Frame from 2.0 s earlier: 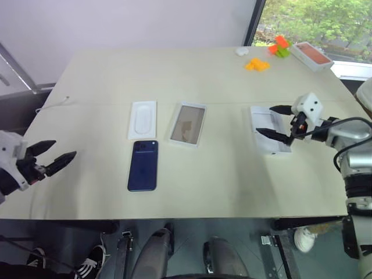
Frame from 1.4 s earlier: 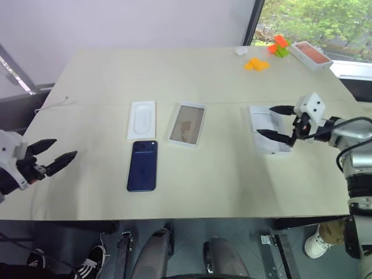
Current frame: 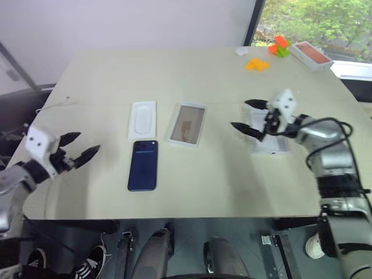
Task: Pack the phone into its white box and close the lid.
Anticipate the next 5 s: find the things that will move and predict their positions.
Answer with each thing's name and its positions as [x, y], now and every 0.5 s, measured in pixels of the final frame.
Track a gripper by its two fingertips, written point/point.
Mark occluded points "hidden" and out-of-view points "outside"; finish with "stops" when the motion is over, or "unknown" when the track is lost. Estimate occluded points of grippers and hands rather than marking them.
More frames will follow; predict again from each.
white insert tray: [142, 120] [142, 120] [143, 120] [145, 119] [146, 119] [147, 116] [161, 110] [180, 106] [184, 112] [188, 118] [190, 121]
left gripper: [81, 133]/[101, 146] [111, 124]/[128, 124] [128, 134]/[139, 129] [135, 136]/[139, 133] [137, 135]/[141, 132] [138, 134]/[140, 133] [149, 127]/[151, 126] [166, 121]/[168, 119] [173, 123]/[175, 121] [179, 125]/[181, 123] [175, 126]/[181, 123]
right gripper: [244, 102]/[230, 123] [206, 109]/[196, 134] [212, 111]/[202, 136] [212, 110]/[202, 136] [210, 110]/[200, 137] [210, 109]/[201, 136] [216, 110]/[207, 136] [221, 111]/[210, 135] stops

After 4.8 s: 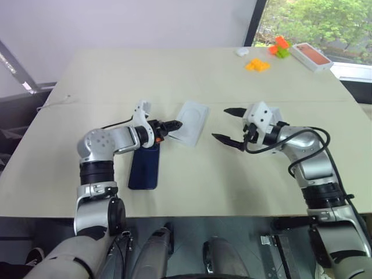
left gripper: [177, 127]/[183, 123] [173, 125]/[178, 122] [175, 126]/[179, 123] [179, 127]/[182, 125] [166, 120]/[168, 119] [126, 124]/[137, 124] [106, 155]/[119, 153] [119, 169]/[128, 163] [129, 165]/[138, 160] [132, 164]/[142, 157] [133, 161]/[143, 155]
right gripper: [223, 110]/[212, 134] [221, 109]/[209, 133] [220, 108]/[208, 132] [220, 107]/[208, 130] [217, 106]/[204, 129] [208, 108]/[197, 132] [185, 134]/[180, 150] [171, 159]/[171, 163] [168, 160]/[168, 161] [159, 162]/[160, 163] [158, 161]/[158, 162]

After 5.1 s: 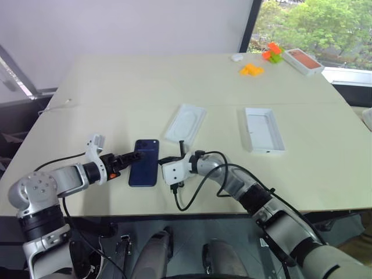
white insert tray: [187, 123] [187, 123] [187, 123] [187, 123] [187, 122] [186, 122] [186, 121] [186, 120] [187, 121] [202, 137] [208, 147]
white box base with brown interior: [187, 124] [187, 124] [187, 124] [187, 124] [187, 124] [186, 123] [186, 123] [186, 122] [187, 123] [202, 139] [208, 149]
dark blue phone: [144, 163] [144, 161] [142, 157] [137, 161] [137, 158] [127, 147] [118, 137] [114, 132] [116, 132] [117, 134] [122, 134]
left gripper: [133, 161]/[144, 154] [133, 158]/[143, 151] [134, 151]/[144, 143] [141, 165]/[152, 159] [138, 164]/[142, 162] [131, 154]/[135, 151] [124, 144]/[128, 141] [122, 139]/[125, 136] [123, 139]/[126, 136] [124, 140]/[128, 137] [129, 141]/[133, 138]
right gripper: [158, 161]/[158, 162] [157, 161]/[158, 162] [155, 161]/[156, 162] [151, 164]/[151, 165] [153, 162]/[153, 164] [162, 151]/[160, 159] [172, 141]/[167, 153] [178, 136]/[173, 149] [180, 137]/[178, 145] [201, 154]/[199, 162] [207, 166]/[206, 174]

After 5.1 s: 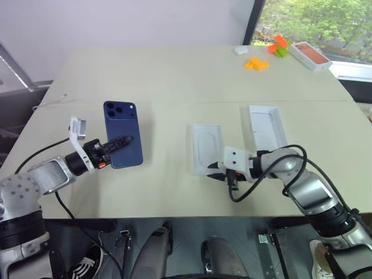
dark blue phone: [123, 134] [125, 135] [141, 133] [167, 129] [195, 134] [204, 144] [206, 144] [208, 145] [210, 147] [213, 148] [213, 149]
left gripper: [130, 141]/[134, 138] [131, 142]/[135, 139] [147, 139]/[150, 136] [172, 134]/[175, 131] [200, 138]/[203, 136] [206, 148]/[209, 146] [208, 148]/[210, 146] [208, 150]/[216, 147] [210, 151]/[220, 147] [211, 152]/[225, 148] [199, 144]/[213, 141]
right gripper: [207, 167]/[206, 176] [207, 168]/[207, 176] [213, 156]/[211, 174] [221, 140]/[219, 163] [229, 135]/[227, 160] [233, 138]/[230, 163] [233, 137]/[229, 162] [231, 137]/[227, 162] [230, 136]/[226, 161] [230, 135]/[226, 160] [225, 133]/[222, 155]

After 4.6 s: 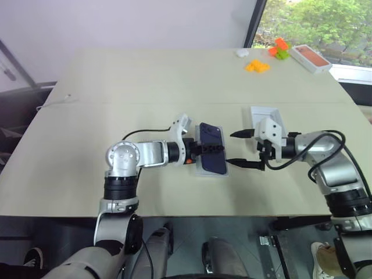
white box base with brown interior: [211, 151] [212, 151] [214, 152] [214, 152] [212, 152] [213, 152] [222, 152] [235, 153] [240, 153] [239, 152] [237, 152]
dark blue phone: [213, 148] [213, 149] [214, 151] [214, 151] [212, 151] [213, 151] [222, 151] [235, 152] [240, 152] [239, 152] [237, 151]
left gripper: [211, 152]/[225, 148] [195, 142]/[209, 140] [180, 132]/[194, 132] [189, 135]/[195, 136] [203, 149]/[204, 150] [198, 151]/[200, 152] [204, 152]/[205, 153] [217, 153]/[218, 154] [222, 152]/[223, 153] [210, 140]/[215, 143] [186, 124]/[197, 132]
right gripper: [230, 135]/[226, 160] [224, 133]/[221, 153] [218, 130]/[216, 147] [215, 137]/[215, 143] [218, 147]/[218, 149] [228, 149]/[228, 150] [237, 151]/[237, 152] [250, 150]/[250, 152] [256, 152]/[256, 154] [258, 134]/[254, 141] [262, 111]/[252, 126]

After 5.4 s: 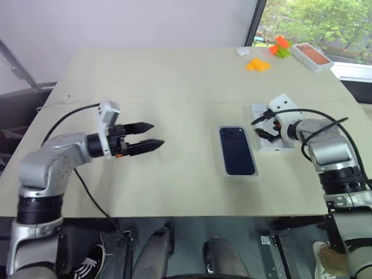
white box lid with blue phone picture: [271, 127] [271, 127] [263, 113] [213, 108] [197, 129] [202, 139] [205, 144] [209, 144] [217, 142] [235, 148] [235, 148]
left gripper: [155, 126]/[164, 141] [146, 121]/[158, 140] [145, 118]/[158, 136] [143, 111]/[158, 127] [160, 122]/[175, 135] [181, 135]/[189, 141] [196, 139]/[198, 139] [201, 139]/[202, 139] [208, 141]/[209, 141] [219, 142]/[220, 143] [217, 134]/[218, 135]
right gripper: [263, 116]/[255, 130] [260, 120]/[252, 132] [256, 117]/[253, 121] [210, 113]/[207, 111] [194, 131]/[191, 128] [199, 139]/[196, 136] [205, 144]/[199, 138] [217, 126]/[213, 119] [246, 114]/[235, 126] [269, 115]/[259, 132] [259, 126]/[251, 144]

